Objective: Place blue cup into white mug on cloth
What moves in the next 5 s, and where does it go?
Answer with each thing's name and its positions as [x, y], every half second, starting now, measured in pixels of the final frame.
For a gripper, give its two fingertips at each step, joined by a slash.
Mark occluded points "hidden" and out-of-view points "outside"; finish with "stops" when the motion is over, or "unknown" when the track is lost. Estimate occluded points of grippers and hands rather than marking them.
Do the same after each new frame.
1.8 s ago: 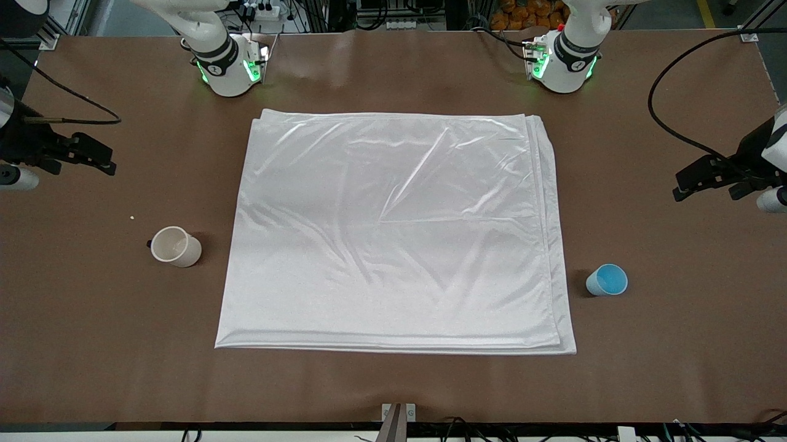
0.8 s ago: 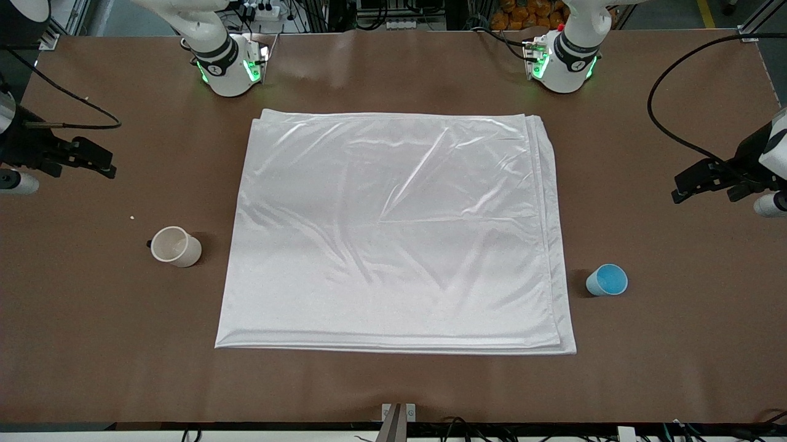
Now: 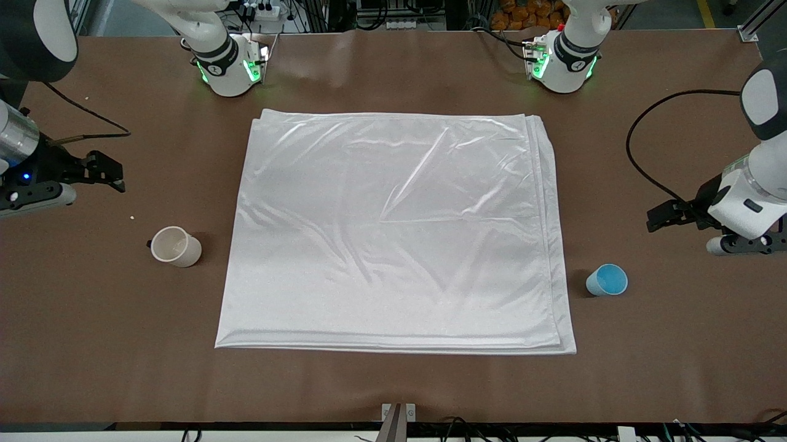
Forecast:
white mug: [176, 247] [176, 247] [176, 247] [176, 247] [176, 247] [176, 247] [176, 247] [176, 247] [176, 247] [183, 252] [230, 246]
left gripper: [68, 203]/[74, 168] [76, 223]/[96, 188] [87, 243]/[116, 206] [108, 258]/[129, 220] [119, 259]/[135, 222] [132, 254]/[145, 220] [138, 257]/[150, 225] [145, 257]/[156, 227] [148, 248]/[154, 234] [156, 249]/[160, 240] [203, 244]/[206, 236]
right gripper: [698, 230]/[696, 203] [679, 246]/[676, 221] [655, 260]/[653, 241] [637, 275]/[635, 257] [626, 279]/[625, 264] [621, 280]/[621, 268] [620, 280]/[620, 271] [619, 281]/[619, 274] [620, 285]/[620, 278] [622, 280]/[622, 273] [620, 271]/[620, 263]

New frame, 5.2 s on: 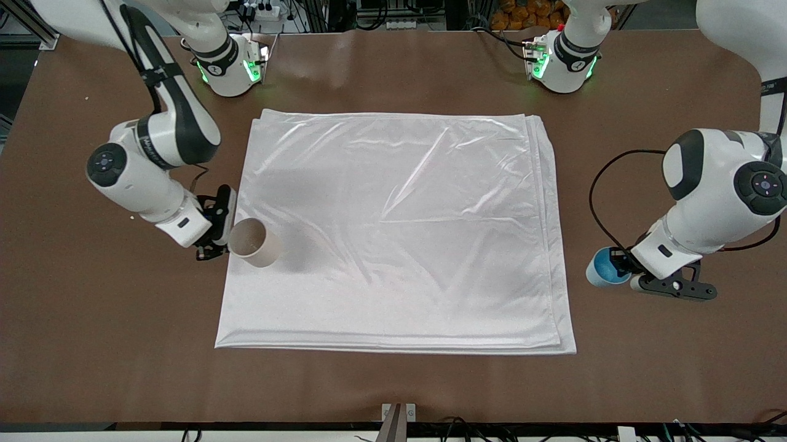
white mug: [252, 242] [315, 222] [341, 211] [364, 216] [374, 220] stops
blue cup: [607, 266] [587, 255] [568, 250] [558, 247] [536, 243] [512, 238] [480, 229] [441, 219] [401, 211] [381, 214] [373, 218]
left gripper: [226, 242]/[229, 233] [291, 222]/[295, 214] [320, 212]/[323, 204] [343, 216]/[347, 208] [352, 220]/[358, 212] [350, 220]/[359, 211] [341, 219]/[360, 206] [303, 201]/[334, 183] [245, 183]/[284, 159] [161, 175]/[208, 148] [92, 165]/[129, 138]
right gripper: [619, 266]/[619, 259] [599, 254]/[599, 247] [580, 249]/[580, 242] [570, 246]/[570, 238] [548, 240]/[548, 233] [523, 235]/[523, 228] [490, 227]/[490, 219] [451, 217]/[451, 210] [409, 210]/[409, 203] [388, 213]/[388, 205] [379, 216]/[379, 208]

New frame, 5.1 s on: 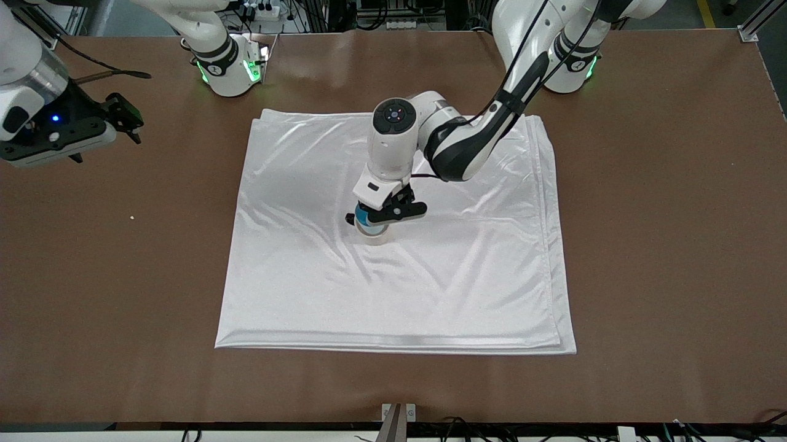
left gripper: [80, 162]/[113, 136] [69, 163]/[84, 135] [64, 171]/[71, 142] [60, 178]/[65, 149] [54, 183]/[58, 155] [49, 185]/[54, 157] [49, 185]/[54, 157] [53, 185]/[57, 157] stops
right gripper: [378, 216]/[378, 209] [379, 219]/[379, 211] [380, 225]/[379, 211] [406, 224]/[405, 206] [446, 220]/[445, 199] [507, 217]/[504, 194] [605, 221]/[603, 195] [664, 214]/[661, 188] [701, 200]/[697, 173] [720, 188]/[715, 161] [726, 185]/[721, 158]

